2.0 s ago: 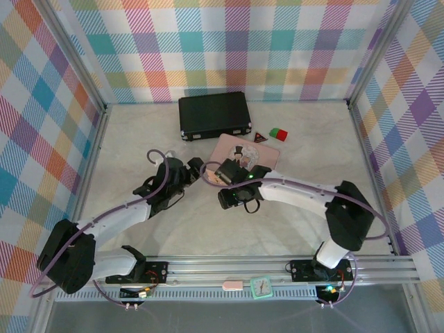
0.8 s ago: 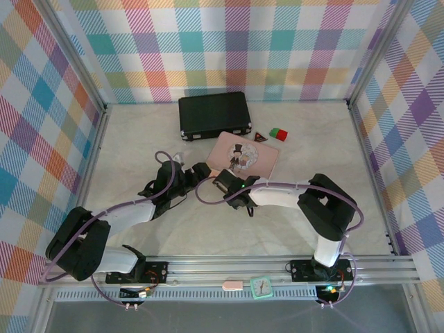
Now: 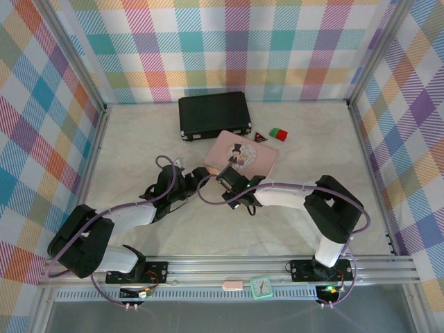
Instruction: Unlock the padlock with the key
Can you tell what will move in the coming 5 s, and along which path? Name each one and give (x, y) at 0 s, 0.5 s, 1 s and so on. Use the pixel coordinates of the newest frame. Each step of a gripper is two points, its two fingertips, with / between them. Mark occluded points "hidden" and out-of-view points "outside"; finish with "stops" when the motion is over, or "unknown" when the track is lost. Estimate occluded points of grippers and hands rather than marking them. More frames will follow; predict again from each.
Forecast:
pink illustrated case: (241, 162) (241, 162) (242, 160) (242, 159) (240, 160) (240, 159) (240, 159) (239, 159) (239, 159) (232, 157) (230, 156)
robot's left gripper: (200, 181)/(209, 173) (213, 186)/(220, 180) (215, 188)/(221, 182) (212, 183)/(218, 177) (210, 184)/(217, 178) (217, 187)/(221, 182) (230, 184)/(233, 180) (233, 181)/(233, 181) (232, 180)/(232, 180) (227, 178)/(227, 177) (224, 177)/(224, 176)
robot's right gripper: (233, 193)/(234, 192) (233, 194)/(233, 193) (234, 199)/(242, 194) (232, 199)/(245, 193) (231, 197)/(237, 193) (233, 198)/(238, 195) (230, 197)/(234, 194) (229, 194)/(240, 188) (250, 172)/(270, 175) (251, 167)/(269, 175) (251, 167)/(265, 177)

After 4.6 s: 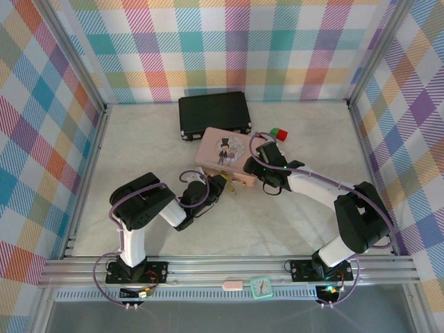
brass padlock: (229, 185) (228, 184) (229, 184) (230, 184) (230, 184) (228, 185) (230, 185) (226, 184) (223, 184) (219, 182) (213, 186)
small key: (234, 193) (234, 191) (235, 190) (236, 190) (237, 190) (235, 191) (237, 191) (233, 189) (230, 187) (227, 184) (220, 186)
robot's left gripper: (226, 177)/(226, 177) (225, 176)/(225, 176) (225, 177)/(225, 176) (225, 178)/(225, 176) (224, 177)/(225, 176) (222, 180)/(222, 179) (223, 179)/(223, 179) (219, 178)/(219, 178) (214, 177)/(214, 177) (212, 177)/(212, 177) (211, 174)/(211, 174)

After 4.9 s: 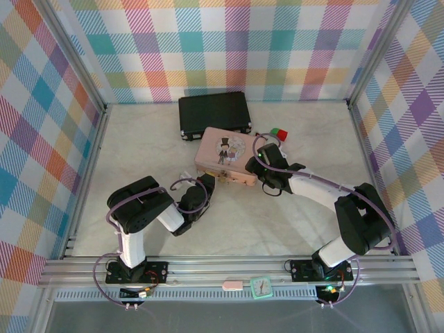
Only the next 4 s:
brass padlock: (214, 182) (211, 197) (207, 213) (205, 219) (200, 217) stops
small key: (221, 181) (216, 201) (210, 220) (205, 227) (200, 228) stops
robot's left gripper: (211, 174)/(211, 174) (209, 177)/(209, 177) (204, 200)/(204, 200) (203, 209)/(203, 209) (175, 188)/(192, 181) (129, 166)/(151, 156) (125, 174)/(147, 166) (135, 168)/(157, 164) (135, 166)/(158, 161)
robot's right gripper: (252, 166)/(266, 176) (254, 167)/(271, 176) (265, 160)/(288, 166) (272, 163)/(296, 169) (296, 167)/(320, 173) (297, 165)/(320, 167) (299, 162)/(322, 164) stops

